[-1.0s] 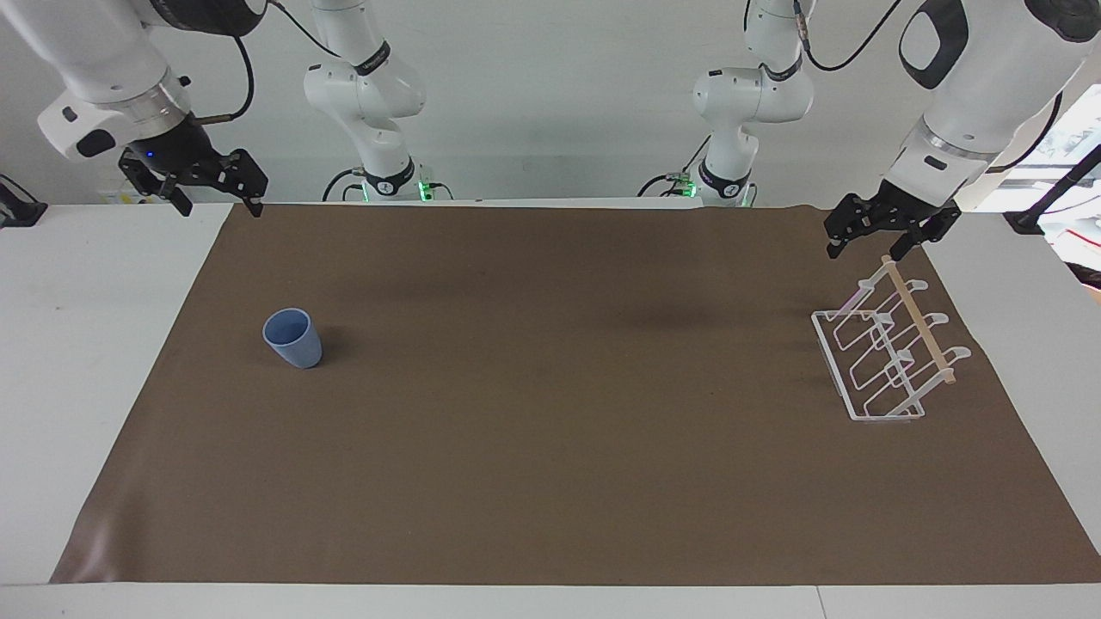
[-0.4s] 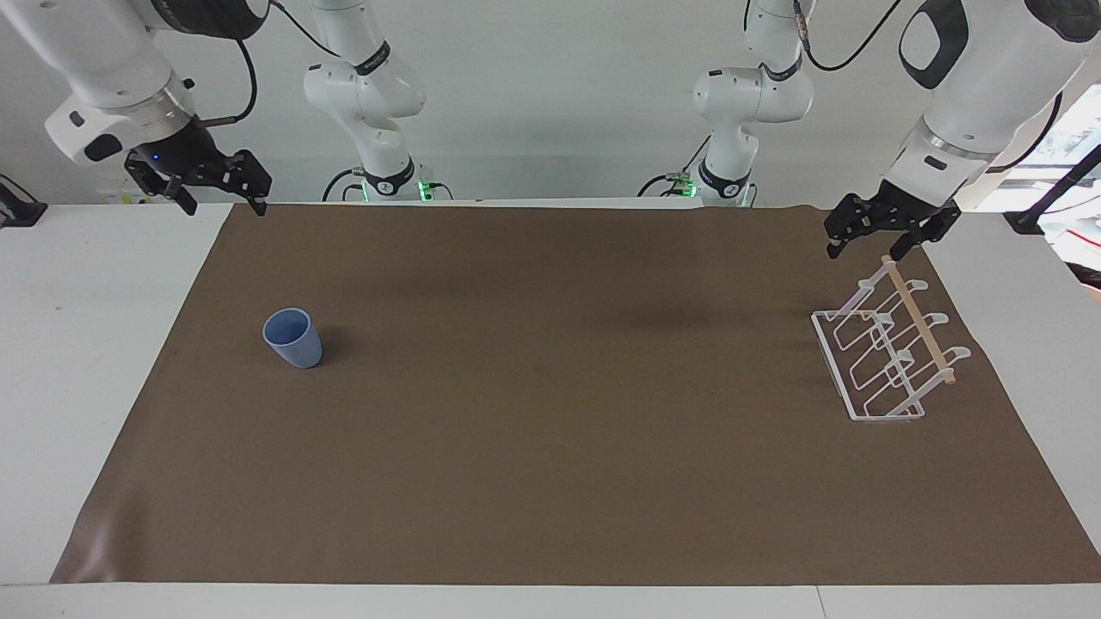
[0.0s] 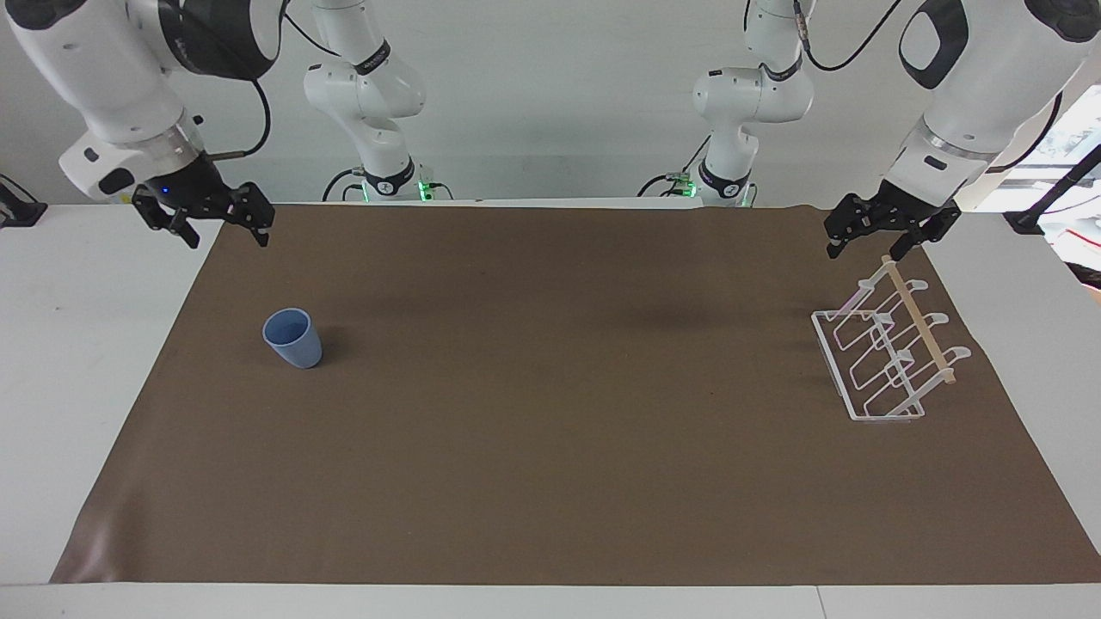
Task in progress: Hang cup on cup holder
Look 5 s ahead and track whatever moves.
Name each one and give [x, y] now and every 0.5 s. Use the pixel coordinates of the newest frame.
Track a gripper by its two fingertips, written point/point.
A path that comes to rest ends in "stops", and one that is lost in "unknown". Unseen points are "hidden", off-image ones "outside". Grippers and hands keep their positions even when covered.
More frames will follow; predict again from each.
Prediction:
blue plastic cup: [292, 339] [292, 339] [292, 339] [292, 339] [292, 339] [293, 334] [335, 310] [435, 274] [524, 247] [577, 230] [603, 230]
robot's left gripper: [835, 252]/[894, 254] [835, 252]/[894, 254] [835, 252]/[894, 254] [835, 252]/[894, 253] [842, 251]/[900, 251] [848, 247]/[905, 245] [847, 254]/[896, 239] [793, 265]/[833, 240] [714, 282]/[722, 242] [620, 254]/[623, 213] [592, 252]/[596, 210]
robot's right gripper: [199, 244]/[263, 242] [215, 310]/[270, 308] [241, 328]/[293, 321] [246, 338]/[289, 332] [260, 338]/[288, 334] [276, 336]/[278, 336] [294, 313]/[297, 312] [428, 283]/[430, 281] [511, 259]/[512, 258] [562, 240]/[563, 239] [585, 240]/[586, 239]

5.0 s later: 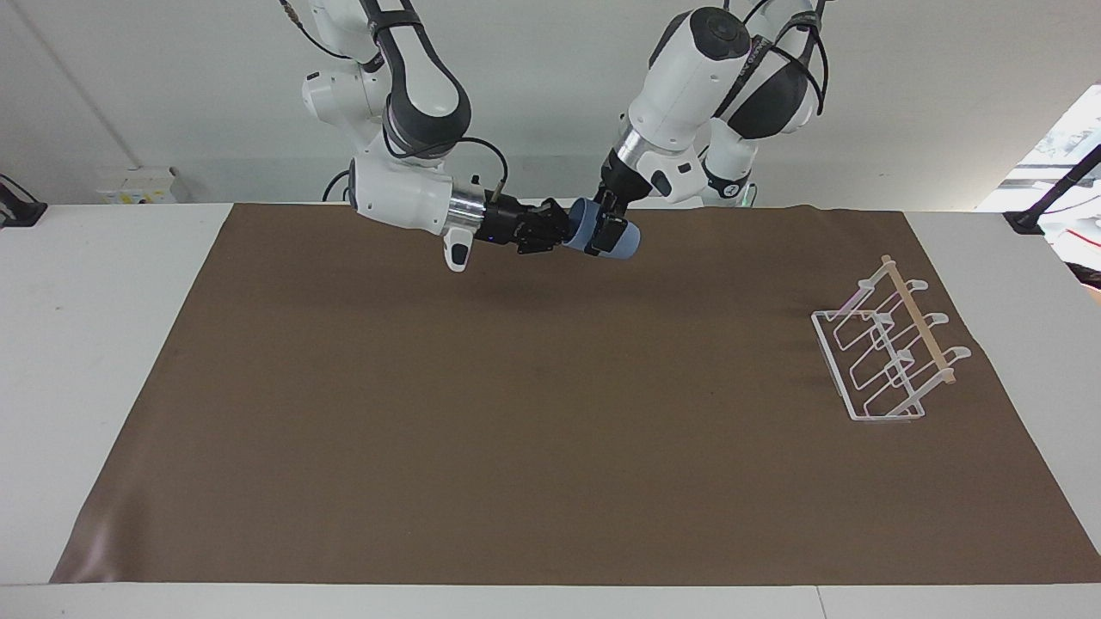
blue plastic cup: [604, 230] [602, 230] [611, 233] [676, 249] [817, 278] [906, 308] [923, 324] [917, 340] [904, 353] [886, 365] [881, 371]
robot's left gripper: [591, 252]/[596, 210] [595, 259]/[598, 218] [596, 258]/[597, 223] [668, 275]/[672, 241] [834, 301]/[834, 260] [928, 342]/[919, 298] [945, 345]/[932, 302] [941, 366]/[929, 325] [926, 380]/[914, 332] [925, 371]/[908, 323] [905, 334]/[903, 280]
robot's right gripper: [585, 240]/[586, 239] [583, 241]/[584, 239] [582, 242]/[586, 239] [525, 273]/[555, 250] [378, 307]/[422, 292] [249, 263]/[307, 258] [197, 200]/[261, 200] stops

